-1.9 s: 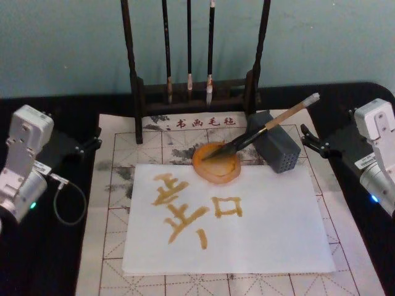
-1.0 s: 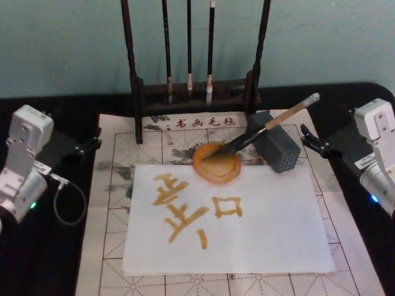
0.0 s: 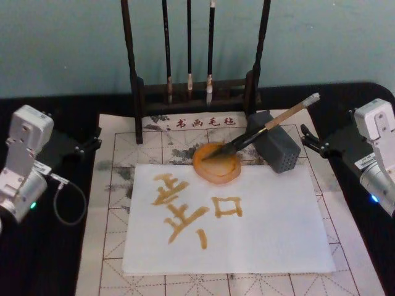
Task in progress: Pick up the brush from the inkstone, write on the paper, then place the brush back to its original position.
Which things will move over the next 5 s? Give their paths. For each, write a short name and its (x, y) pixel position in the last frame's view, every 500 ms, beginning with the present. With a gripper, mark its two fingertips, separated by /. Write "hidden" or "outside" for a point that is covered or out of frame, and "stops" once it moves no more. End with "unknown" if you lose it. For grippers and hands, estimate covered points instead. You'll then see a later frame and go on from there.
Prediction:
robot's right gripper: (304, 126)/(340, 106) (304, 126)/(340, 106) (304, 127)/(339, 111) (301, 126)/(332, 122) (297, 117)/(321, 126) (287, 109)/(308, 125) (279, 102)/(299, 119) (276, 99)/(295, 117) (276, 99)/(296, 117) (277, 98)/(296, 117) (278, 100)/(294, 115)

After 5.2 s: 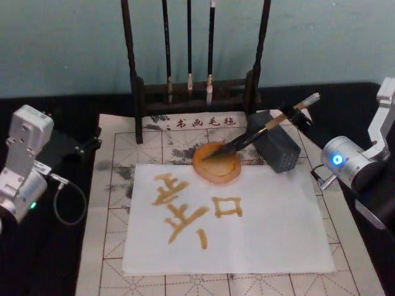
large calligraphy brush: (259, 132) (259, 131) (259, 130) (260, 126) (266, 116) (272, 111) (278, 109) (280, 108) (276, 124) (261, 144) (250, 159)
robot's right gripper: (280, 102)/(292, 113) (285, 106)/(289, 110) (285, 106)/(289, 110) (285, 99)/(289, 102) (288, 88)/(293, 91) (294, 85)/(299, 87) (300, 78)/(305, 80) (301, 77)/(306, 78) (296, 95)/(301, 94) (276, 118)/(281, 114) (260, 135)/(265, 130)

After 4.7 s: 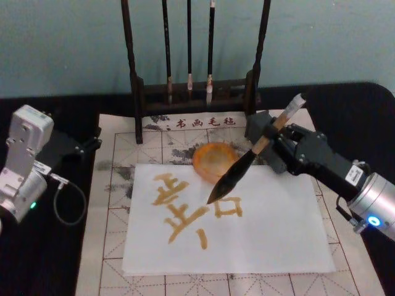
large calligraphy brush: (254, 152) (247, 164) (241, 174) (238, 179) (237, 180) (239, 182) (245, 182) (251, 183) (254, 187) (256, 191) (259, 195)
robot's right gripper: (268, 125)/(273, 121) (257, 141)/(261, 136) (252, 149)/(257, 144) (248, 155)/(253, 150) (246, 156)/(251, 151) (249, 157)/(253, 151) (256, 158)/(260, 152) (263, 159)/(267, 153) (268, 161)/(273, 155) (267, 166)/(272, 160) (269, 173)/(273, 166)

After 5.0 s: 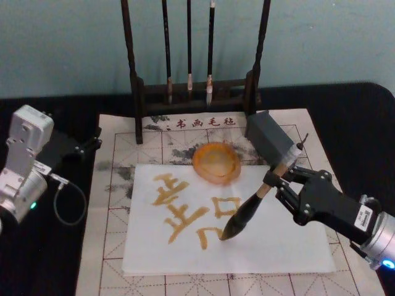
large calligraphy brush: (259, 195) (262, 200) (265, 191) (275, 147) (275, 126) (268, 122) (265, 118) (262, 122) (259, 126) stops
robot's right gripper: (269, 173)/(273, 166) (271, 180)/(275, 172) (274, 174)/(278, 166) (291, 119)/(296, 115) (298, 92)/(302, 93) (291, 91)/(295, 94) (289, 91)/(293, 94) (286, 95)/(290, 98) (282, 99)/(286, 102) stops

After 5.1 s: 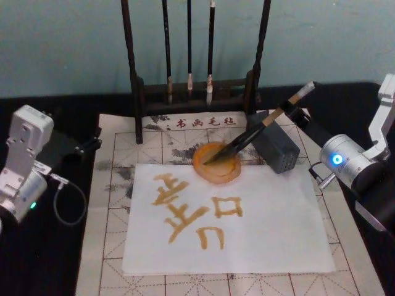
robot's right gripper: (279, 97)/(286, 105) (275, 93)/(290, 108) (274, 92)/(292, 110) (289, 100)/(307, 119) (297, 118)/(321, 127) (277, 146)/(310, 135) (269, 161)/(301, 143) stops

